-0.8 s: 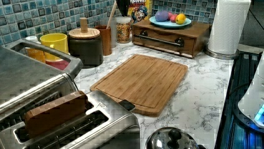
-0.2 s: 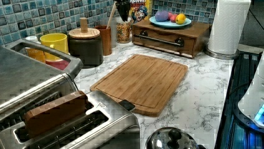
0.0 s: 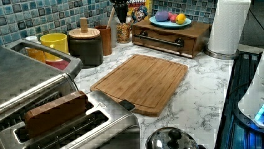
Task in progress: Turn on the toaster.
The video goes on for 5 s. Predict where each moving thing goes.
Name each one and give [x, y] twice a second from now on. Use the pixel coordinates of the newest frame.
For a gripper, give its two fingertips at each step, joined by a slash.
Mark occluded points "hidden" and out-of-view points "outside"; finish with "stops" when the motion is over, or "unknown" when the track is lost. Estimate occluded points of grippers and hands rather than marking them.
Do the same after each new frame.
black robot gripper: [122, 23]/[125, 23] [117, 28]/[119, 27] [111, 34]/[114, 34] [106, 44]/[110, 43] [113, 54]/[116, 53] [116, 64]/[120, 63] [120, 74]/[124, 73] [127, 79]/[131, 77] [120, 85]/[124, 84] [129, 104]/[133, 101] [127, 109]/[131, 107]

